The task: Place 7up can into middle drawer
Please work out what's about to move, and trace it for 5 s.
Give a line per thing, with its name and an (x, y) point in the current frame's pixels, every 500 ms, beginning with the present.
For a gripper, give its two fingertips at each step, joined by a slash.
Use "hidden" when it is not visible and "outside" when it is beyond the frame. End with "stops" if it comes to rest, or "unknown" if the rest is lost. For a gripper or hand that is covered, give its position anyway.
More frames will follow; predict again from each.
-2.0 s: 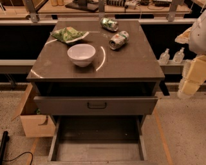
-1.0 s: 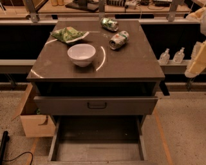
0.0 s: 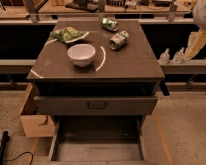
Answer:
robot gripper with yellow fingers: (175, 3)/(186, 59) (168, 3)/(182, 56) (161, 4)/(178, 53) (152, 5)/(172, 51) (138, 10)/(163, 50) (130, 15)/(156, 49) (122, 19)/(151, 49) (116, 24)/(147, 49) (111, 26)/(141, 50) (108, 30)/(138, 51) (108, 33)/(134, 52)

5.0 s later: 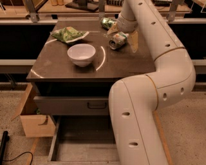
silver and green 7up can: (119, 40) (126, 40) (132, 38) (133, 38) stops
robot gripper with yellow fingers: (108, 33)/(134, 52) (115, 42)/(125, 50) (120, 44)/(122, 47) (124, 40)/(125, 46) (133, 28)/(132, 45) (141, 16)/(139, 44) (149, 5)/(137, 40) (152, 9)/(133, 36) (153, 14)/(134, 37) (151, 20)/(132, 42) (146, 25)/(128, 47)

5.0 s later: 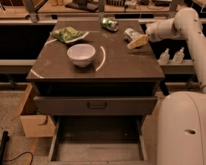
silver and green 7up can: (134, 37) (134, 37) (135, 36) (141, 35) (143, 39) (143, 45) (142, 48) (141, 57) (135, 79) (131, 94) (124, 104)
robot gripper with yellow fingers: (146, 25)/(128, 47) (141, 30)/(128, 47) (139, 33)/(131, 43) (146, 31)/(139, 43) (148, 34)/(143, 47) (148, 38)/(144, 53) (147, 41)/(143, 56) (146, 49)/(142, 66) (139, 71)/(137, 90) (135, 86)/(133, 105) (128, 96)/(126, 115)

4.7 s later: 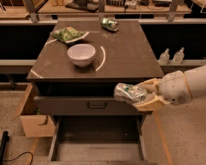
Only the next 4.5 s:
silver and green 7up can: (131, 94) (120, 109) (111, 119) (106, 125) (106, 130) (108, 132) (109, 136) (112, 142) (116, 150) (119, 155)
robot gripper with yellow fingers: (135, 86)/(133, 105) (124, 102)/(122, 120) (115, 112)/(113, 129) (110, 119)/(108, 134) (111, 124)/(108, 137) (113, 128)/(109, 140) (113, 129)/(109, 142) (115, 129)/(110, 146) (123, 126)/(113, 150) (128, 124)/(115, 153)

